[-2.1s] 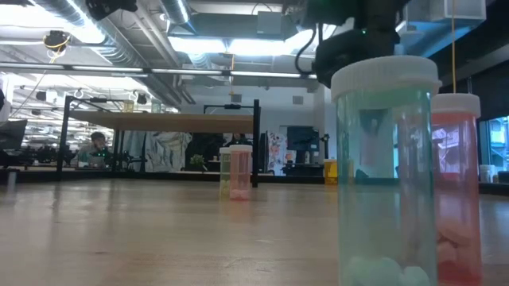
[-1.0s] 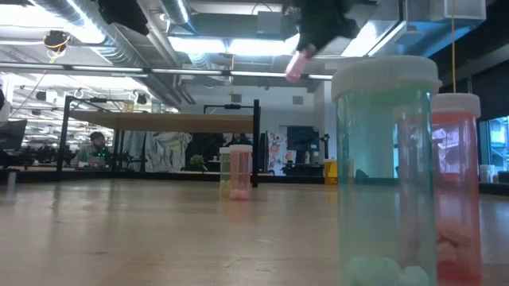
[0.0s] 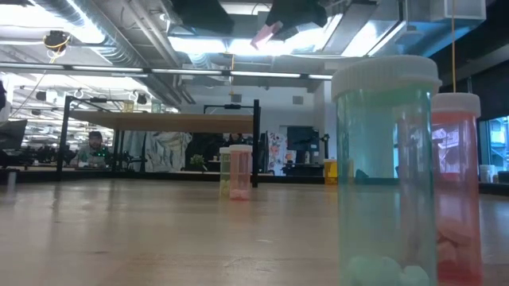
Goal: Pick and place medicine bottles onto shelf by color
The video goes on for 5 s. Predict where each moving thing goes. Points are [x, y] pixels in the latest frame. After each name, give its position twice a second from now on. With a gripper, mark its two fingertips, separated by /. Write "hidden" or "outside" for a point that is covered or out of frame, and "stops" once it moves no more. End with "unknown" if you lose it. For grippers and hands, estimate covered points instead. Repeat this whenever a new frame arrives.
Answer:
pink pill bottle with white cap: [266, 34] [263, 30] [259, 27] [255, 25] stops
robot's left gripper: [233, 33]/[234, 28] [245, 33]/[247, 28] [248, 28]/[250, 22] [251, 31]/[252, 25] [254, 32]/[255, 27] stops
robot's right gripper: [268, 26]/[273, 34] [262, 20]/[268, 28] [260, 17]/[265, 26] [257, 14]/[262, 23] stops

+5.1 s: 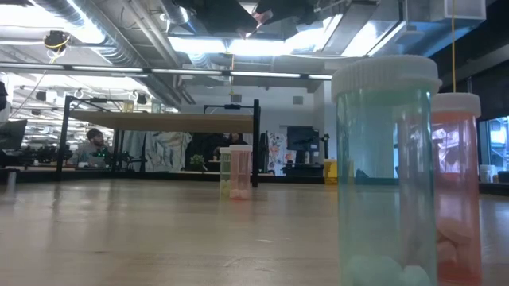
pink pill bottle with white cap: [255, 24] [254, 23] [250, 30] [229, 23] [216, 12] [206, 25] [195, 39] [186, 55] [181, 77] [175, 79] [174, 87]
robot's left gripper: [255, 30]/[256, 26] [255, 29]/[256, 25] [250, 39]/[251, 36] [231, 29]/[234, 26] [211, 13]/[214, 9] [190, 17]/[195, 13] [184, 36]/[190, 34] [189, 58]/[195, 56] [179, 77]/[186, 76] [174, 75]/[181, 75] [176, 88]/[183, 88]
robot's right gripper: [258, 12]/[261, 22] [257, 9]/[263, 26] [269, 26]/[275, 40] [277, 11]/[282, 27] [278, 11]/[283, 26] [275, 8]/[280, 24] [272, 5]/[277, 21] [272, 8]/[278, 23] [272, 8]/[278, 23] [272, 8]/[278, 24] [268, 7]/[274, 22]

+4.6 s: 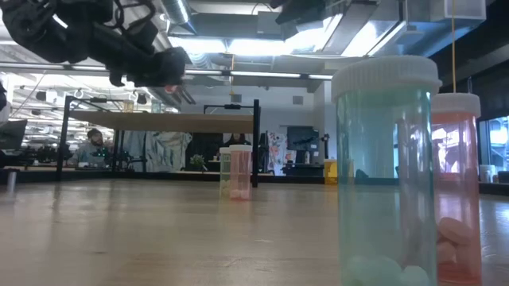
pink pill bottle with white cap: [173, 79] [174, 89] [173, 95] [173, 101] [173, 101] [173, 101] [174, 100] [177, 102] [181, 105] [186, 96] [193, 68]
robot's left gripper: [174, 79]/[181, 79] [176, 88]/[183, 88] [177, 96]/[184, 97] [176, 102]/[183, 103] [175, 104]/[182, 105] [175, 104]/[182, 105] [177, 105]/[184, 106] [180, 107]/[187, 107] [180, 107]/[187, 108] [181, 100]/[188, 101] [195, 74]/[200, 72]
robot's right gripper: [271, 8]/[276, 23] [268, 8]/[274, 23] [269, 9]/[274, 23] [269, 9]/[274, 23] [269, 9]/[274, 23] [269, 9]/[274, 23] [269, 8]/[274, 23] [269, 8]/[274, 23] [269, 9]/[274, 23] [269, 9]/[274, 23] [267, 7]/[268, 16]

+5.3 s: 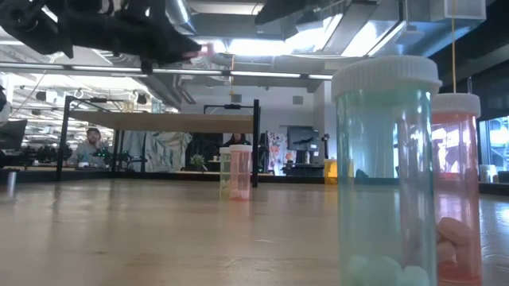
pink pill bottle with white cap: [196, 52] [198, 38] [199, 35] [200, 31] stops
robot's left gripper: [197, 51]/[200, 46] [197, 41]/[199, 34] [199, 38]/[199, 30] [199, 35]/[199, 26] stops
robot's right gripper: [259, 24]/[254, 24] [222, 30]/[218, 23] [216, 21]/[212, 15] [214, 28]/[210, 22] [211, 34]/[207, 27] stops

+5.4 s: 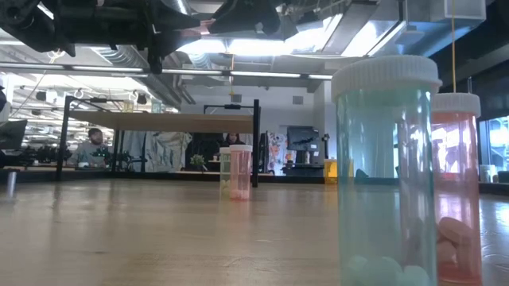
pink pill bottle with white cap: [200, 30] [200, 30] [208, 37] [233, 18] [254, 19] [255, 30] [257, 41] [252, 59] [244, 82] [238, 96] [237, 95]
robot's left gripper: [199, 35]/[199, 24] [199, 38]/[199, 24] [199, 38]/[199, 24] [195, 26]/[194, 15] [187, 35]/[189, 26] [169, 12]/[172, 4] [164, 18]/[168, 10] [159, 26]/[163, 19] [166, 42]/[170, 36] [177, 53]/[179, 50] [199, 69]/[200, 66]
robot's right gripper: [209, 31]/[207, 27] [210, 32]/[208, 28] [221, 38]/[218, 35] [245, 17]/[242, 17] [264, 16]/[262, 17] [271, 11]/[272, 15] [267, 22]/[269, 26] [250, 60]/[253, 65] [243, 89]/[247, 92] stops

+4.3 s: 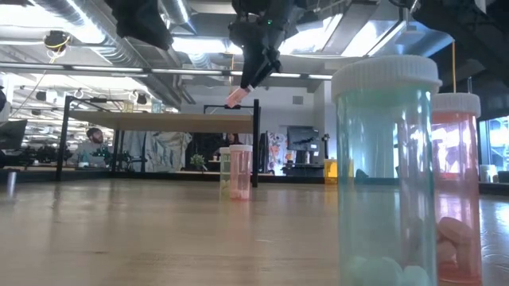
pink pill bottle with white cap: [239, 96] [238, 96] [236, 94] [235, 93] [235, 93] [235, 93] [235, 93] [234, 93] [234, 94] [229, 90] [217, 81]
robot's left gripper: [170, 49]/[174, 44] [188, 65]/[190, 63] [212, 79]/[213, 75] [227, 89]/[226, 85] [231, 89]/[231, 85] [236, 94]/[236, 90] [238, 92]/[238, 89] [237, 92]/[237, 89] [237, 93]/[237, 91] [234, 95]/[234, 93] [223, 79]/[225, 77]
robot's right gripper: [243, 89]/[247, 92] [243, 88]/[246, 92] [240, 87]/[244, 90] [239, 86]/[242, 89] [238, 85]/[241, 89] [238, 85]/[241, 89] [238, 85]/[241, 89] [237, 85]/[241, 89] [237, 85]/[242, 90] [243, 66]/[249, 72] [254, 34]/[259, 42]

